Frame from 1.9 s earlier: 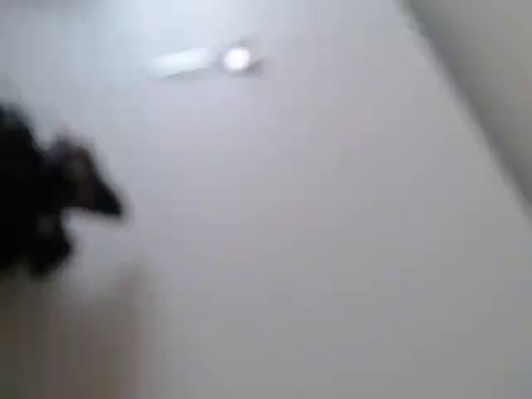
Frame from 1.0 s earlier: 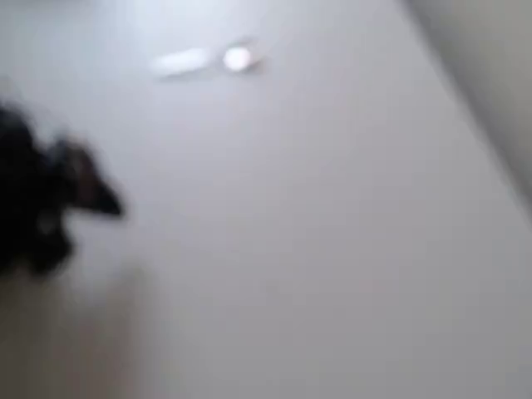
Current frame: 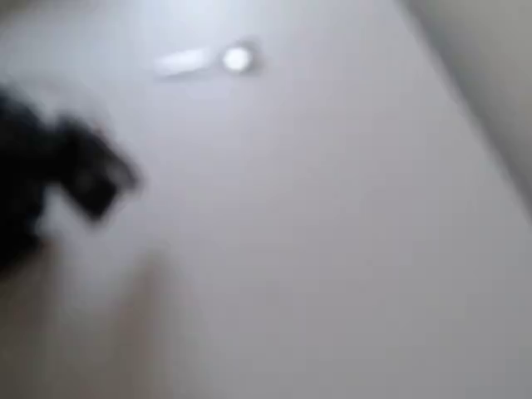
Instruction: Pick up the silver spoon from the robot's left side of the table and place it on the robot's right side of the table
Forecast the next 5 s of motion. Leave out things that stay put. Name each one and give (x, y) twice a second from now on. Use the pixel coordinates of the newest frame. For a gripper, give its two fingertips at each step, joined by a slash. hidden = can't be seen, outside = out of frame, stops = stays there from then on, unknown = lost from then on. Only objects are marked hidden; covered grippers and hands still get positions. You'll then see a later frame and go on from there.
silver spoon: (209, 61) (209, 61) (209, 61) (209, 61) (209, 61) (209, 67) (206, 59) (203, 50) (204, 125) (205, 200) (222, 276)
black robot gripper: (134, 188)/(139, 182) (168, 98)/(172, 83) (190, 53)/(193, 35) (197, 61)/(198, 45) (204, 68)/(203, 55) (206, 70)/(205, 61) (205, 60)/(205, 53) (205, 52)/(204, 46) (210, 127)/(207, 121) (215, 201)/(210, 195) (232, 280)/(227, 267)

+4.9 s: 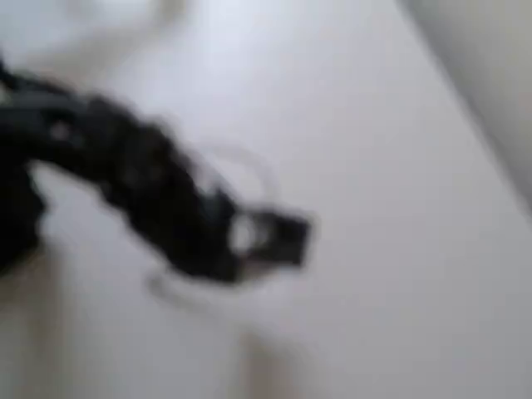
silver spoon: (219, 272) (230, 288) (238, 300) stops
black robot gripper: (234, 281)/(230, 273) (228, 277)/(218, 251) (191, 227)/(179, 194) (76, 74)/(79, 69) (120, 180)/(122, 175) (127, 198)/(129, 194) stops

